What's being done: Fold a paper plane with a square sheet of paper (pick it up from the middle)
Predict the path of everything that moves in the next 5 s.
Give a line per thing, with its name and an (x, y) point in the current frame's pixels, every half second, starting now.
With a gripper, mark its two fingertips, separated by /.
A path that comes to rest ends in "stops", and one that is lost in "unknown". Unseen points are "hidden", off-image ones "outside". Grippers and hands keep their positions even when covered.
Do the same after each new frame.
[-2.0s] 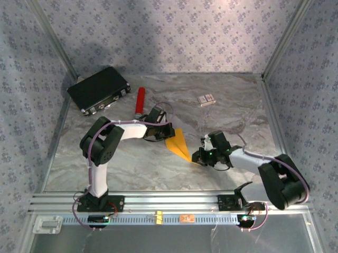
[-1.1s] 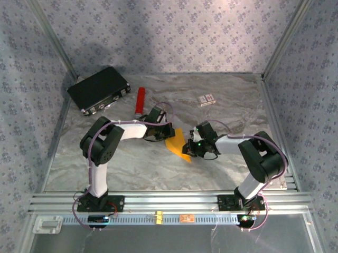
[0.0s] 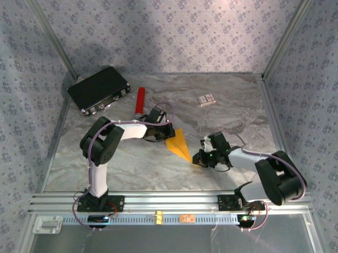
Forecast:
orange paper sheet: (179, 144) (180, 145) (180, 145) (180, 145) (180, 145) (180, 145) (180, 144) (191, 130) (200, 123) (202, 125) (201, 129)
robot's left gripper: (174, 136)/(174, 136) (174, 136)/(174, 136) (174, 136)/(174, 136) (174, 136)/(174, 136) (174, 136)/(174, 136) (174, 136)/(174, 136) (170, 134)/(174, 133) (164, 126)/(174, 124) (155, 125)/(170, 122) (151, 124)/(166, 121) (144, 126)/(160, 122)
robot's right gripper: (192, 162)/(192, 162) (192, 160)/(196, 162) (191, 162)/(194, 163) (189, 158)/(192, 159) (188, 156)/(191, 158) (189, 156)/(190, 157) (189, 156)/(190, 156) (198, 147)/(198, 147) (211, 140)/(212, 140) (211, 139)/(211, 139) (210, 142)/(211, 142)

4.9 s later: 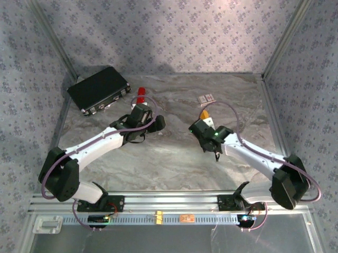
orange paper sheet: (203, 127) (194, 135) (194, 136) (192, 137) (188, 138) (185, 139) stops
robot's left gripper: (146, 126)/(161, 122) (142, 127)/(157, 122) (146, 127)/(159, 123) (159, 132)/(167, 130) (164, 130)/(170, 129) (170, 130)/(172, 129) (182, 139)/(183, 138) (181, 141)/(182, 141) (179, 144)/(180, 144) stops
robot's right gripper: (213, 140)/(213, 140) (195, 150)/(197, 149) (191, 142)/(195, 142) (190, 146)/(191, 146) (181, 147)/(182, 148) (189, 137)/(190, 137) (197, 141)/(198, 141) (196, 143)/(198, 144) (195, 140)/(199, 143) (192, 137)/(195, 140) (190, 135)/(193, 137)

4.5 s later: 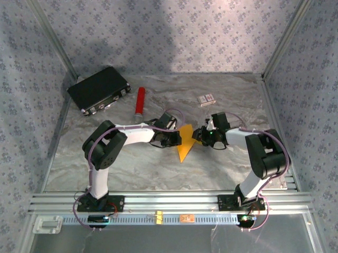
robot's left gripper: (179, 144)/(180, 144) (179, 144)/(180, 144) (179, 144)/(180, 144) (179, 144)/(180, 144) (178, 144)/(181, 143) (177, 139)/(184, 139) (179, 146)/(186, 149) (178, 148)/(184, 151) (178, 147)/(183, 150) stops
robot's right gripper: (192, 137)/(195, 140) (190, 135)/(192, 137) (190, 132)/(192, 134) (189, 133)/(191, 135) (189, 134)/(190, 134) (191, 137)/(191, 137) (189, 132)/(190, 132) stops

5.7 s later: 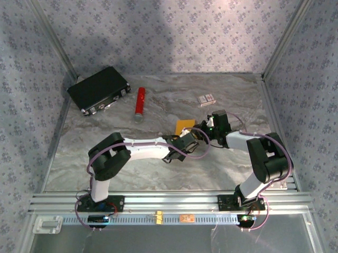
robot's left gripper: (177, 148)/(180, 149) (177, 147)/(179, 149) (178, 148)/(178, 148) (179, 151)/(179, 151) (183, 151)/(183, 151) (186, 150)/(186, 150) stops
robot's right gripper: (190, 131)/(190, 131) (190, 131)/(190, 131) (190, 131)/(190, 132) (198, 129)/(200, 132) (202, 132)/(204, 135) (201, 133)/(204, 136) (200, 135)/(202, 137) (198, 134)/(199, 136) (191, 139)/(193, 140) (188, 139)/(190, 140) (186, 138)/(187, 139)

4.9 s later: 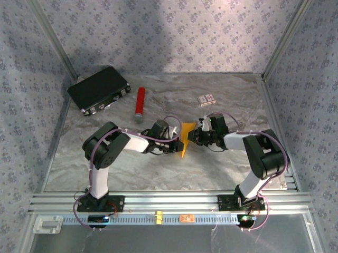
robot's left gripper: (185, 149)/(185, 149) (185, 149)/(185, 149) (184, 149)/(184, 149) (184, 149)/(184, 149) (184, 149)/(184, 149) (183, 149)/(185, 149) (183, 151)/(183, 150) (183, 152)/(183, 152) (182, 152)/(183, 152) (182, 154)/(182, 154) (181, 155)/(181, 155)

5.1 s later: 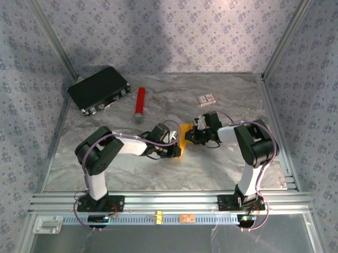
orange paper sheet: (183, 138) (183, 138) (183, 138) (183, 138) (183, 138) (182, 139) (181, 142) stops
robot's left gripper: (181, 155)/(181, 155) (180, 156)/(181, 156) (175, 157)/(177, 157) (186, 145)/(187, 144) (186, 148)/(187, 148) (183, 154)/(184, 154) (180, 158)/(181, 158) (180, 157)/(182, 157) (183, 143)/(185, 142) (181, 150)/(181, 150) (182, 150)/(182, 150)

